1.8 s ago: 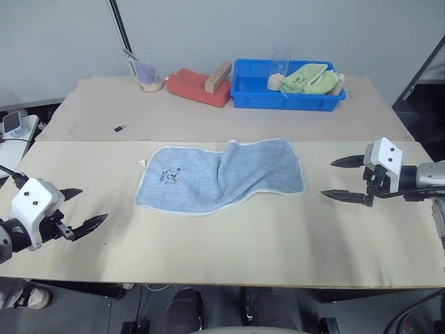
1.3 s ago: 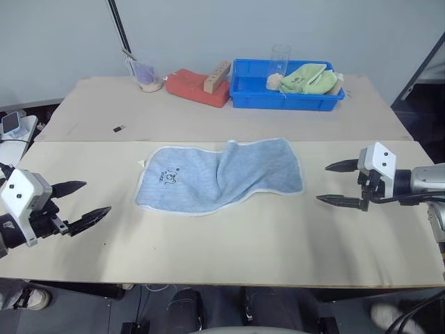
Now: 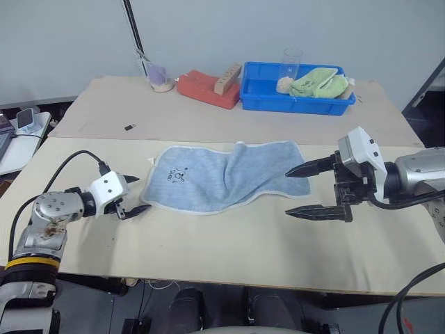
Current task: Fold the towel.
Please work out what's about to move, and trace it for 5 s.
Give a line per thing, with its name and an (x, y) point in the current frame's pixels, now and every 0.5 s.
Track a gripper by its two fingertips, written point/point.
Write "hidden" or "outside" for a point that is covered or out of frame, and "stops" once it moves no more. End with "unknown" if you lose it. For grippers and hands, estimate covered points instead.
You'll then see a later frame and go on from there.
light blue towel: (222, 177) (222, 177) (222, 177) (222, 168) (228, 134) (236, 127) (232, 155) (229, 184) stops
left gripper: (140, 179)/(152, 205) (142, 190)/(148, 203) (143, 197)/(145, 201) (135, 175)/(137, 179) (124, 117)/(125, 120) (124, 118)/(125, 120) (128, 145)/(129, 148) (132, 173)/(134, 176) (139, 167)/(141, 169) (137, 155)/(145, 164) (158, 153)/(169, 178)
right gripper: (285, 175)/(285, 212) (294, 177)/(289, 207) (298, 181)/(292, 198) (306, 168)/(304, 172) (332, 114)/(332, 117) (341, 115)/(341, 117) (334, 149)/(333, 152) (326, 183)/(325, 186) (318, 178)/(317, 181) (323, 166)/(314, 173) (334, 163)/(313, 176)

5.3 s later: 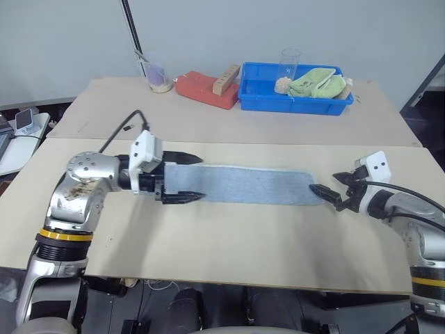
light blue towel: (226, 184) (226, 184) (234, 186) (231, 186) (223, 186) (220, 186) (220, 186) (226, 187) (238, 187) (251, 185) (253, 184)
left gripper: (204, 161)/(207, 195) (228, 180)/(221, 223) (229, 175)/(225, 217) (212, 168)/(213, 207) (188, 170)/(194, 207) (166, 181)/(182, 208) (151, 195)/(173, 200) (167, 192)/(180, 190) (207, 185)/(212, 186) (253, 183)/(255, 185) (264, 185)/(266, 187)
right gripper: (332, 175)/(309, 186) (317, 189)/(298, 194) (319, 197)/(316, 196) (297, 184)/(294, 185) (259, 185)/(256, 187) (248, 174)/(237, 188) (254, 164)/(241, 190) (258, 159)/(250, 189) (275, 164)/(266, 195) (300, 175)/(290, 207) (301, 180)/(291, 207)

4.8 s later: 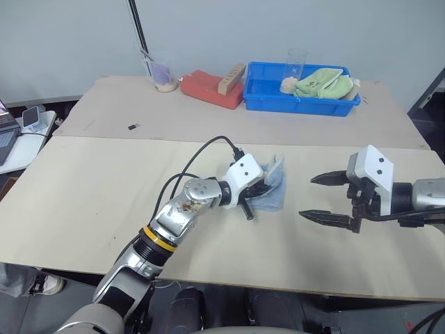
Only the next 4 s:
light blue towel: (253, 184) (253, 184) (252, 185) (251, 185) (251, 185) (251, 185) (250, 185) (258, 179) (296, 158)
left gripper: (270, 186)/(271, 188) (256, 184)/(258, 186) (243, 182)/(245, 184) (241, 169)/(243, 171) (230, 186)/(232, 188) (204, 171)/(210, 190) (195, 158)/(200, 195) (203, 163)/(206, 204) (204, 157)/(209, 197)
right gripper: (310, 181)/(298, 213) (288, 179)/(281, 197) (265, 178)/(263, 182) (284, 163)/(283, 164) (282, 178)/(281, 179) (295, 166)/(281, 177) (287, 167)/(269, 177) (275, 177)/(271, 178) (318, 153)/(314, 153)

